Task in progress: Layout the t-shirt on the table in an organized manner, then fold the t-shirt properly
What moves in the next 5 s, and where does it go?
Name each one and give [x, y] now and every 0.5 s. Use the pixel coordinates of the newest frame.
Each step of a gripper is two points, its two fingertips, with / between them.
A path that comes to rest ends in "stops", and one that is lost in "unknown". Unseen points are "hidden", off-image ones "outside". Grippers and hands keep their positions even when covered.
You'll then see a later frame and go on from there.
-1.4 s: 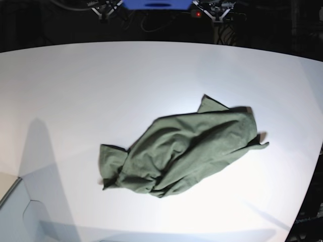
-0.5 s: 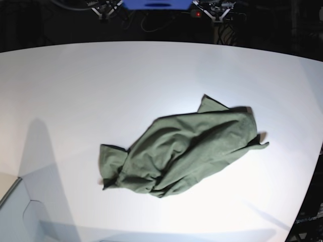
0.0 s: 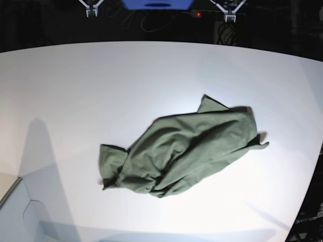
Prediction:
green t-shirt: [184, 149] [184, 149] [184, 149] [184, 149] [184, 149] [184, 149] [186, 149] [192, 146] [200, 140] [203, 137] [206, 134]
robot's left gripper: [221, 4]/[221, 4] [235, 12]/[234, 12] [248, 51]/[248, 51] [241, 90]/[233, 91] [224, 102]/[217, 105] [213, 106]/[206, 109] [204, 106]/[204, 106] [236, 85]/[235, 85] [267, 81]/[266, 81] [269, 79]/[268, 79] [287, 81]/[287, 81]
robot's right gripper: outside [78, 19]/[78, 19] [69, 66]/[69, 66] [90, 90]/[79, 91] [88, 99]/[73, 101] [88, 98]/[73, 100] [88, 98]/[73, 100] [88, 105]/[73, 107] [116, 132]/[102, 135] [120, 127]/[104, 131] [113, 130]/[113, 130]

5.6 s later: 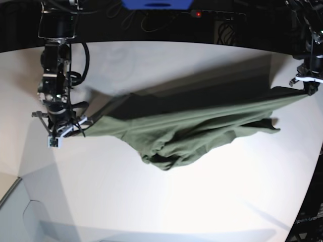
green t-shirt: [189, 130] [196, 116] [196, 116] [196, 116] [200, 117] [196, 134] [173, 175] [146, 214] [136, 208] [156, 169] [160, 153]
robot's left gripper: [310, 94]/[310, 94] [311, 95]/[311, 95] [310, 96]/[309, 96] [310, 95]/[309, 95] [310, 95]/[309, 95] [313, 134]/[312, 135] outside outside [261, 236]/[260, 236] [269, 131]/[268, 131] [302, 130]/[302, 130]
robot's right gripper: [66, 138]/[65, 138] [40, 153]/[39, 153] [124, 117]/[110, 120] [131, 115]/[112, 121] [130, 108]/[128, 109] [95, 166]/[94, 166] outside outside [32, 224]/[31, 224] [70, 138]/[70, 138] [48, 135]/[47, 135]

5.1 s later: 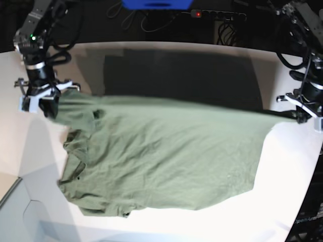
green t-shirt: [159, 151] [151, 161] [147, 151] [144, 147] [143, 146] [143, 146] [144, 147] [140, 152] [133, 168] [138, 202] [134, 221]
robot's left gripper: [299, 123]/[299, 123] outside [311, 209]/[311, 209] [168, 129]/[151, 120] [136, 92]/[120, 76] [144, 84]/[130, 68] [140, 81]/[131, 71] [173, 90]/[173, 89] [243, 172]/[241, 171] outside outside
robot's right gripper: [53, 120]/[52, 120] [37, 149]/[36, 148] [17, 207]/[16, 207] [31, 175]/[30, 174] [31, 170]/[30, 170] [37, 170]/[36, 170] [37, 170]/[36, 170] [36, 170]/[35, 170] [58, 174]/[57, 174] outside outside

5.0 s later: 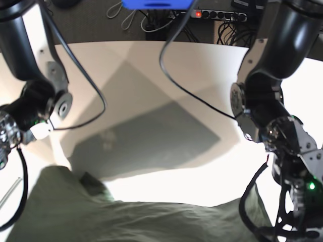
green t-shirt: [134, 222] [133, 200] [137, 174] [140, 169] [139, 170] [140, 164] [140, 164] [140, 164] [140, 164] [141, 164] [145, 166]
robot's left gripper: outside outside [258, 238]/[256, 238] [238, 230]/[237, 230] [214, 241]/[206, 240] [234, 204]/[219, 203] [252, 146]/[238, 148] [248, 150]/[234, 152] [233, 156]/[219, 156] [229, 158]/[228, 158] [254, 164]/[253, 165]
robot's right gripper: outside outside outside outside outside [55, 202]/[39, 202] [55, 163]/[39, 161] [57, 149]/[41, 148] [58, 150]/[42, 148] [64, 144]/[48, 143] [82, 113]/[66, 115]

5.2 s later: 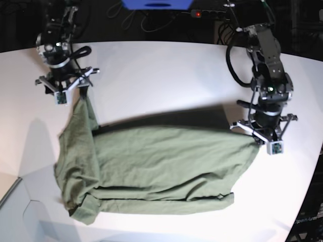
green t-shirt: [146, 166] [151, 162] [155, 167] [157, 164] [156, 163] [155, 165] [155, 165] [154, 165] [154, 161] [155, 147] [155, 138]
robot's left gripper: [258, 145]/[257, 145] [264, 144]/[263, 144] [265, 143]/[264, 144] [281, 159]/[280, 160] [271, 147]/[270, 147] [272, 146]/[271, 146] [272, 146]/[271, 146] [272, 146]/[271, 146] [275, 140]/[274, 140] [275, 123]/[274, 123] [265, 100]/[264, 100]
robot's right gripper: [85, 101]/[68, 103] [99, 89]/[83, 92] [90, 109]/[89, 109] [58, 151]/[57, 152] [68, 168]/[67, 168] [72, 156]/[55, 160] [85, 132]/[68, 136] [77, 126]/[77, 126] [60, 126]/[59, 126] [59, 85]/[59, 85] [65, 62]/[64, 62]

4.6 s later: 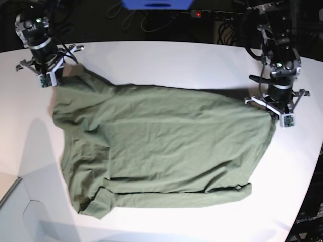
green t-shirt: [155, 144] [155, 137] [157, 132] [157, 130] [166, 125] [166, 125] [166, 124] [166, 117] [166, 109] [166, 106] [167, 106]
robot's left gripper: [273, 121]/[272, 121] [265, 98]/[264, 98] [283, 111]/[282, 111] [282, 109]/[281, 109] [297, 110]/[296, 110] [295, 98]/[289, 100] [301, 102]/[292, 105] [260, 127]/[260, 127] [263, 108]/[263, 108] [277, 114]/[276, 114] [265, 136]/[265, 136]
robot's right gripper: [61, 83]/[60, 84] [65, 59]/[65, 59] [79, 58]/[78, 58] [108, 43]/[108, 44] [81, 57]/[80, 57] [99, 46]/[86, 55] [71, 77]/[55, 84] [79, 111]/[78, 111] [77, 97]/[76, 97] [63, 88]/[63, 89] [85, 103]/[85, 104]

